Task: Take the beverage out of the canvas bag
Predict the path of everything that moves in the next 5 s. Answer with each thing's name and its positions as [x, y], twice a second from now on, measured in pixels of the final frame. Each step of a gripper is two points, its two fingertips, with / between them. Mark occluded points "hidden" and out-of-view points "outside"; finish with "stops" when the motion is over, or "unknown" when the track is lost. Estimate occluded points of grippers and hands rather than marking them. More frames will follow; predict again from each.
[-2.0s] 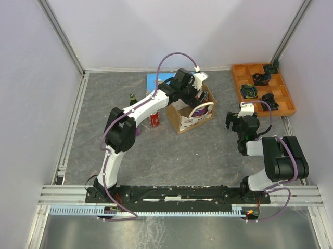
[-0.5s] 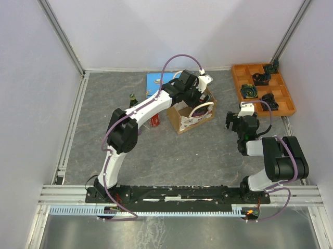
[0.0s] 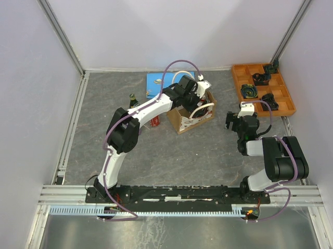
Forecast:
purple soda can: [200, 110] [200, 110] [198, 109] [189, 99] [179, 89] [161, 122] [159, 127] stops
robot's left gripper: [192, 104]/[202, 115] [192, 104]/[202, 115] [192, 105]/[200, 112] [188, 92]/[196, 100] [173, 80]/[184, 89] [154, 115]/[165, 122] [152, 125]/[162, 132] [151, 124]/[165, 132] [152, 113]/[167, 121] [174, 86]/[186, 96] [195, 86]/[199, 90]

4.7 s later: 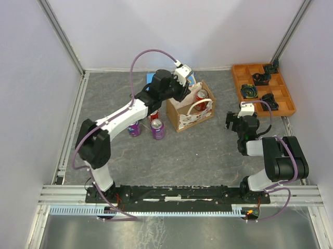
red cola can: [201, 100] [201, 100] [201, 100] [201, 100] [201, 100] [201, 100] [198, 93] [187, 87] [159, 104] [143, 121] [140, 132]
robot's left gripper: [188, 89]/[191, 92] [196, 88]/[203, 95] [197, 94]/[205, 102] [195, 90]/[206, 99] [196, 95]/[206, 103] [198, 95]/[205, 101] [196, 91]/[204, 97] [184, 77]/[193, 85] [151, 94]/[163, 100] [136, 116]/[148, 121] [133, 131]/[145, 134]

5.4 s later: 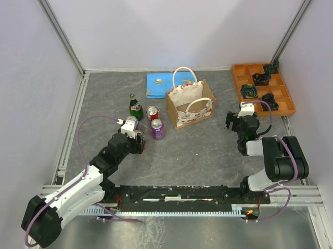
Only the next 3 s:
robot's left gripper: [133, 138]/[144, 140] [137, 135]/[148, 138] [133, 132]/[149, 134] [128, 111]/[146, 111] [94, 104]/[110, 98] [79, 111]/[94, 102] [74, 114]/[89, 104]

